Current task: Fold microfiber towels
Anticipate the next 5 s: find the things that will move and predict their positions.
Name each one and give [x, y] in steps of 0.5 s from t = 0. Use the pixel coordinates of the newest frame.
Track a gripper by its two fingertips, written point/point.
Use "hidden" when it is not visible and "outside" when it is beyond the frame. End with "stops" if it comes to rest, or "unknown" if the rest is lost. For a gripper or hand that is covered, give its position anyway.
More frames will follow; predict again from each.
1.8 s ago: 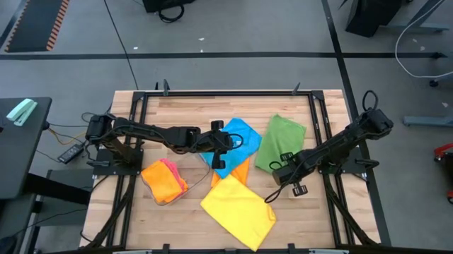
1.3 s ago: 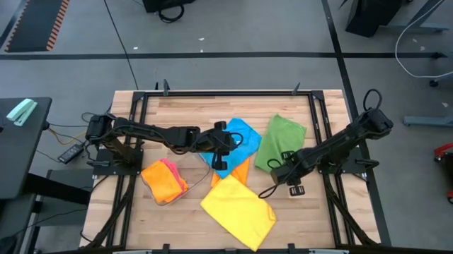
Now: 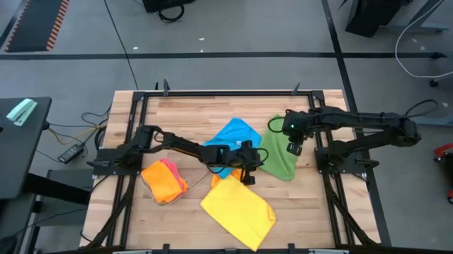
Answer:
robot's left gripper: [263, 163]/[263, 164] [259, 160]/[259, 161] [255, 165]/[255, 166] [250, 168]/[250, 169] [249, 168]/[249, 169] [249, 168]/[249, 168] [249, 168]/[249, 168] [249, 168]/[249, 168] [258, 169]/[258, 170] stops
robot's right gripper: [289, 140]/[290, 136] [291, 135]/[292, 132] [293, 134]/[295, 129] [296, 139]/[298, 134] [296, 144]/[299, 139] [296, 141]/[296, 141] [296, 136]/[296, 136] [300, 134]/[301, 133] [297, 131]/[297, 130] [295, 127]/[296, 118] [287, 151]/[288, 141]

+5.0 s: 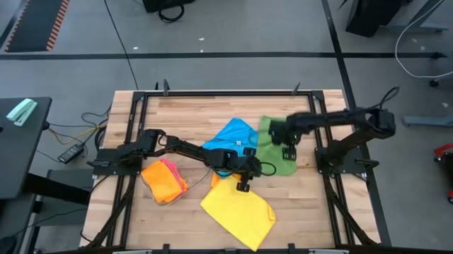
green microfiber towel: [276, 145] [276, 145] [276, 146] [276, 146] [276, 147] [276, 147] [276, 148] [272, 159] [269, 172] [266, 181] [265, 178]
robot's left gripper: [258, 171]/[257, 173] [257, 172]/[256, 173] [253, 172]/[253, 173] [247, 170]/[246, 172] [254, 174]/[252, 180] [256, 169]/[253, 177] [254, 169]/[253, 172] [250, 178]/[250, 179] [243, 203]/[243, 204] [247, 187]/[247, 188] [249, 174]/[249, 175]
robot's right gripper: [287, 151]/[288, 141] [288, 171]/[289, 162] [292, 173]/[294, 164] [292, 173]/[292, 172] [291, 174]/[291, 174] [288, 175]/[288, 175] [287, 176]/[287, 176] [284, 187]/[284, 187] [279, 209]/[279, 209] [280, 201]/[280, 200] [281, 184]/[281, 183]

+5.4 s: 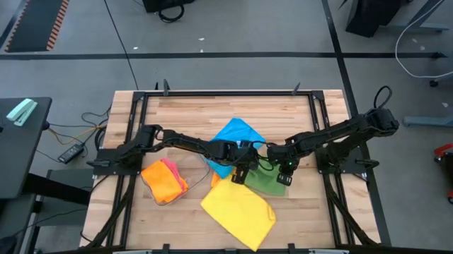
robot's left gripper: [252, 164]/[252, 165] [252, 158]/[252, 160] [249, 157]/[248, 166] [249, 171]/[249, 178] [247, 175]/[247, 176] [244, 175]/[244, 179] [245, 175]/[246, 180] [247, 176]/[247, 176] [245, 180]/[245, 182] stops
robot's right gripper: [283, 175]/[283, 175] [284, 172]/[285, 168] [284, 164]/[285, 157] [274, 175]/[275, 167] stops

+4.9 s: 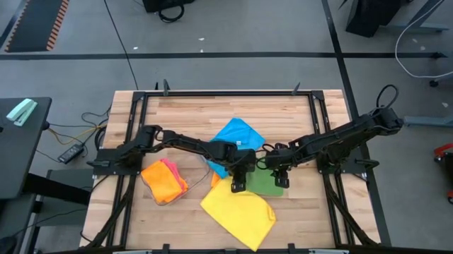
green microfiber towel: [263, 176] [263, 176] [262, 176] [262, 176] [258, 179] [257, 178] [256, 177] [255, 178] stops
robot's left gripper: [244, 178]/[244, 184] [240, 178]/[241, 183] [240, 178]/[241, 184] [242, 181]/[242, 182] [239, 184]/[239, 185] [238, 184]/[238, 185] [234, 187]/[234, 187] [234, 187]/[234, 189] [241, 175]/[241, 183] [239, 170]/[239, 176] [234, 174]/[234, 178]
robot's right gripper: [271, 176]/[272, 168] [271, 176]/[271, 168] [271, 175]/[271, 167] [271, 175]/[271, 167] [272, 175]/[273, 168] [274, 174]/[274, 171] [275, 161]/[275, 161] [272, 163]/[273, 159] [274, 163]/[275, 155] [266, 172]/[266, 164] [258, 183]/[258, 175]

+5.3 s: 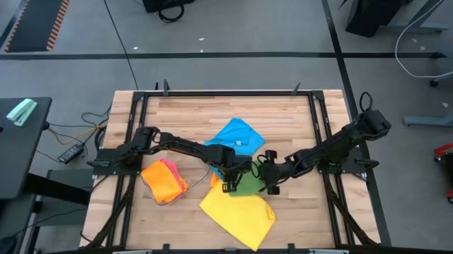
green microfiber towel: [252, 179] [252, 179] [252, 179] [250, 179] [249, 179] [248, 179] [262, 171] [270, 169] stops
robot's left gripper: [233, 175]/[233, 179] [232, 175]/[232, 180] [231, 173]/[231, 179] [229, 172]/[229, 177] [223, 169]/[223, 171] [220, 159]/[220, 162] [220, 161]/[220, 163] stops
robot's right gripper: [259, 178]/[259, 170] [264, 175]/[264, 167] [257, 182]/[257, 174] [260, 183]/[260, 175] [262, 177]/[263, 170] [253, 179]/[256, 172] [267, 169]/[269, 162] [273, 165]/[269, 158] [265, 162]/[267, 155] [272, 167]/[274, 160] [271, 167]/[268, 160]

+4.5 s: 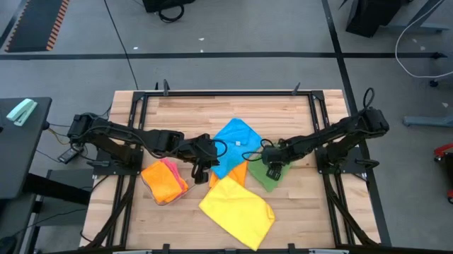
green microfiber towel: [270, 169] [271, 167] [270, 166] [270, 166] [270, 166] [270, 166] [269, 168] [269, 172] [268, 175] [269, 178] [269, 179]
robot's left gripper: [220, 163]/[220, 165] [220, 163]/[220, 165] [229, 162]/[228, 165] [232, 162]/[232, 165] [248, 158]/[248, 161] [254, 158]/[254, 161] [260, 162]/[260, 165] [265, 174]/[265, 176] [263, 180]/[263, 182] [264, 184]/[264, 184] [270, 179]/[270, 180]
robot's right gripper: [272, 167]/[274, 160] [271, 167]/[268, 160] [264, 170]/[263, 162] [263, 187]/[262, 179] [271, 188]/[270, 181] [272, 186]/[271, 179] [272, 185]/[272, 183] [272, 191]/[271, 189] [273, 193]/[272, 191] [274, 197]/[274, 195] [273, 198]/[273, 196]

